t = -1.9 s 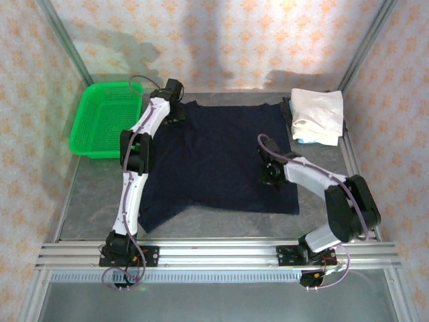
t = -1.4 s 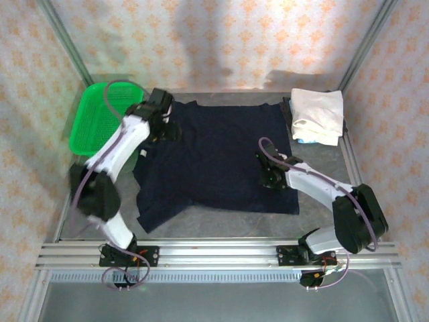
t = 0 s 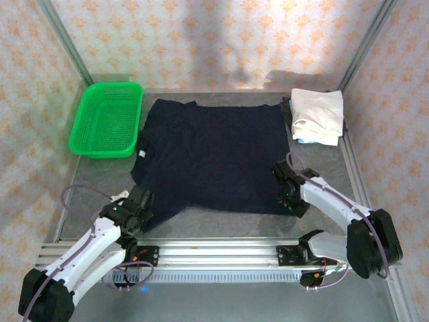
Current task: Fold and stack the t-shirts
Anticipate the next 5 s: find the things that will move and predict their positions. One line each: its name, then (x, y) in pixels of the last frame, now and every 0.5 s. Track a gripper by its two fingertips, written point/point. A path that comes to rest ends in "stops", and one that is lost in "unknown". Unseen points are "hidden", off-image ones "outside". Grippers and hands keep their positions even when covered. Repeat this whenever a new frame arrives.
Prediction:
navy t-shirt: (214, 160) (214, 160) (214, 162) (216, 155) (216, 147) (214, 152) (213, 158) stops
left gripper: (147, 221)/(143, 225) (147, 217)/(144, 220) (147, 207)/(144, 210) (153, 183)/(149, 185) (155, 161)/(151, 163) (151, 177)/(145, 182) (156, 201)/(145, 207) (158, 211)/(148, 217) (158, 219)/(151, 224) (158, 222)/(153, 226) (157, 210)/(153, 213)
right gripper: (281, 203)/(293, 213) (284, 207)/(290, 211) (284, 212)/(288, 215) (281, 187)/(285, 190) (280, 165)/(284, 168) (282, 179)/(286, 183) (282, 191)/(286, 194) (282, 190)/(286, 194) (281, 190)/(285, 193) (281, 188)/(285, 192) (281, 183)/(285, 187)

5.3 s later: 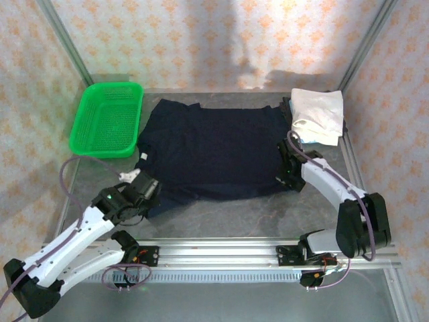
navy t-shirt: (213, 156) (215, 147) (215, 147) (215, 147) (215, 147) (216, 148) (218, 150) stops
left gripper: (157, 202)/(153, 205) (166, 152)/(162, 154) (170, 142)/(165, 144) (164, 150)/(154, 155) (156, 187)/(146, 191) (155, 184)/(151, 187) (152, 184)/(148, 187) (152, 183)/(148, 185) (153, 180)/(149, 183) (154, 178)/(150, 181) (157, 178)/(151, 182)
right gripper: (282, 180)/(286, 184) (278, 157)/(282, 160) (275, 155)/(282, 160) (278, 162)/(288, 169) (271, 177)/(284, 184) (279, 176)/(285, 180) (286, 176)/(291, 180) (288, 174)/(293, 178) (288, 172)/(293, 175) stops

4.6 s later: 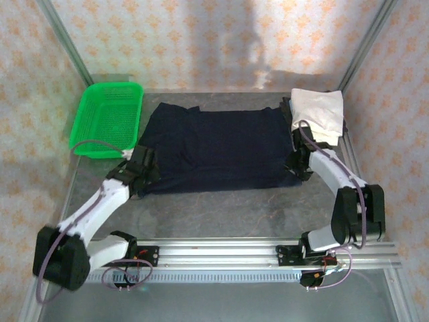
left gripper: (154, 178)/(150, 180) (158, 177)/(151, 182) (162, 177)/(151, 183) (180, 165)/(169, 169) (198, 163)/(190, 164) (187, 165)/(179, 167) (177, 167)/(169, 170) (168, 169)/(159, 173) (164, 173)/(156, 176) (160, 177)/(152, 180) (157, 179)/(150, 182)
right gripper: (289, 169)/(294, 172) (287, 170)/(294, 176) (284, 171)/(295, 179) (279, 171)/(292, 179) (279, 172)/(292, 180) (260, 167)/(273, 173) (241, 161)/(255, 166) (225, 157)/(238, 160) (216, 157)/(227, 159) (208, 156)/(217, 157) (206, 157)/(215, 156)

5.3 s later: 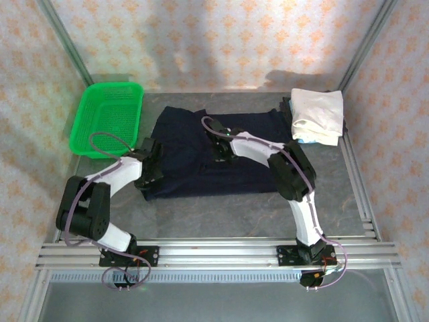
navy t-shirt: (221, 154) (221, 155) (222, 162) (222, 166) (222, 166) (222, 166) (222, 166) (222, 170) (223, 175) stops
left gripper: (157, 179)/(149, 182) (174, 183)/(166, 186) (165, 179)/(157, 182) (166, 153)/(157, 156) (175, 118)/(166, 120) (173, 119)/(166, 120) (170, 119)/(166, 121) (168, 134)/(164, 136) (166, 153)/(162, 155) (164, 163)/(160, 165) (162, 167)/(157, 169)
right gripper: (216, 160)/(226, 160) (246, 186)/(255, 187) (260, 171)/(270, 175) (269, 145)/(280, 150) (270, 121)/(280, 124) (270, 121)/(277, 124) (270, 121)/(275, 123) (272, 131)/(276, 133) (274, 143)/(279, 146) (274, 151)/(280, 155) (271, 156)/(280, 161)

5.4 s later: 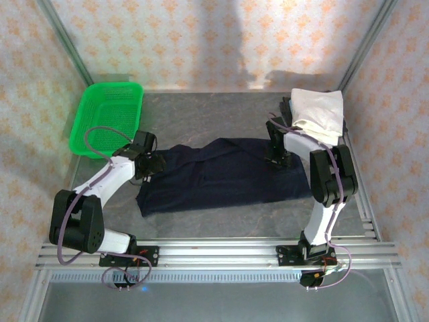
navy t-shirt: (223, 176) (223, 176) (223, 176) (221, 169) (220, 167) (223, 177) stops
left gripper: (160, 170)/(155, 172) (159, 171)/(154, 173) (158, 168)/(153, 170) (159, 133)/(155, 136) (154, 123)/(151, 125) (151, 169)/(148, 171) (156, 188)/(151, 191) (160, 189)/(153, 193) (168, 177)/(161, 180) (177, 164)/(169, 168) (186, 170)/(178, 174)
right gripper: (268, 160)/(280, 166) (271, 159)/(280, 163) (273, 157)/(280, 160) (277, 134)/(282, 137) (286, 120)/(290, 122) (294, 140)/(299, 142) (294, 153)/(300, 156) (291, 158)/(298, 162) (286, 159)/(294, 164) (280, 160)/(289, 166) (278, 161)/(287, 167)

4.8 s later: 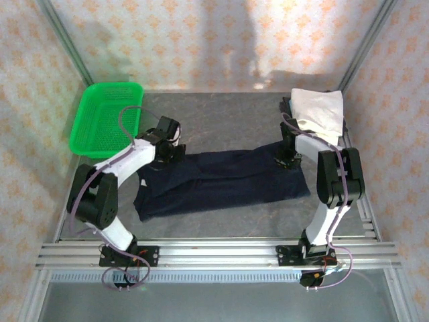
navy t-shirt: (223, 180) (223, 180) (223, 180) (223, 180) (223, 180) (223, 180) (223, 180) (223, 180) (223, 180) (222, 176) (219, 170)
left gripper: (182, 157)/(174, 160) (192, 191)/(185, 194) (194, 194)/(187, 198) (175, 181)/(168, 184) (173, 187)/(167, 190) (168, 210)/(164, 213) (187, 193)/(180, 199) (202, 204)/(195, 209) (195, 200)/(189, 203) (189, 170)/(181, 173) (189, 151)/(181, 154)
right gripper: (277, 161)/(286, 167) (280, 162)/(289, 167) (264, 162)/(274, 166) (245, 164)/(255, 167) (247, 165)/(256, 167) (248, 166)/(257, 168) (248, 162)/(257, 164) (258, 161)/(266, 164) (260, 162)/(268, 165) (264, 170)/(272, 173) (269, 176)/(278, 180)

